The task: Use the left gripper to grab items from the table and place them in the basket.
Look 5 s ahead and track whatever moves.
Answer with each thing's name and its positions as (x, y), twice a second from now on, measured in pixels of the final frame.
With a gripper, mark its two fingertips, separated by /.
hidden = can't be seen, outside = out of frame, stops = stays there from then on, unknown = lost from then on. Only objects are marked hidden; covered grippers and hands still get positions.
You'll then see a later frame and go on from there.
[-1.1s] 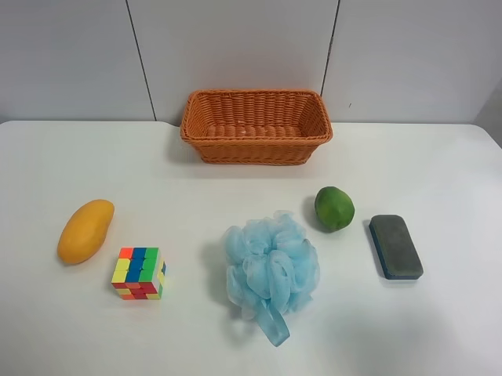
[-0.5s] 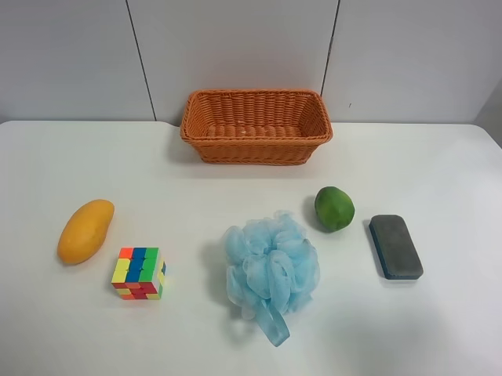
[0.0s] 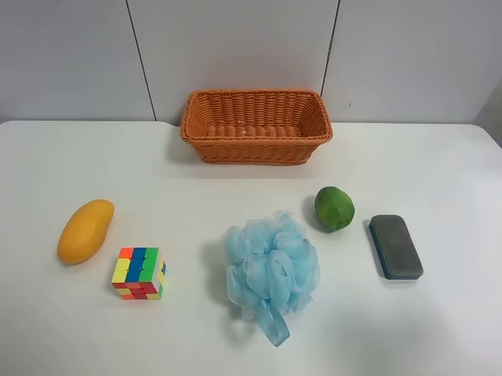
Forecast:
multicolored puzzle cube: (139, 273) (139, 273) (139, 273) (139, 273) (139, 273) (139, 273) (139, 273) (144, 240) (163, 158) (200, 87) (224, 125)
black robot gripper: outside (13, 165)/(93, 175) (38, 199)/(114, 202) (68, 241)/(140, 237) (95, 277)/(162, 267) (107, 287)/(172, 279) (113, 287)/(170, 284) (118, 249)/(168, 251) (141, 164)/(185, 170) (185, 90)/(216, 96) (208, 128)/(237, 132)

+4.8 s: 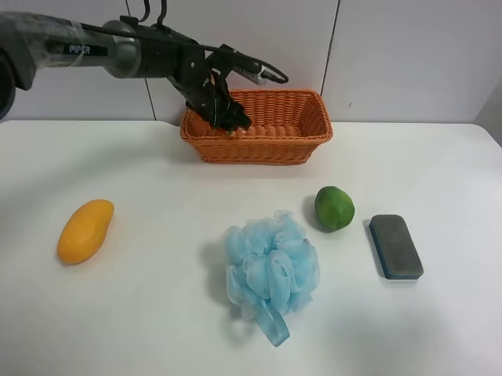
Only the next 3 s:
black robot gripper: (210, 127)/(237, 130) (204, 131)/(237, 135) (154, 91)/(186, 100) (93, 40)/(123, 54) (2, 16)/(36, 28) outside outside

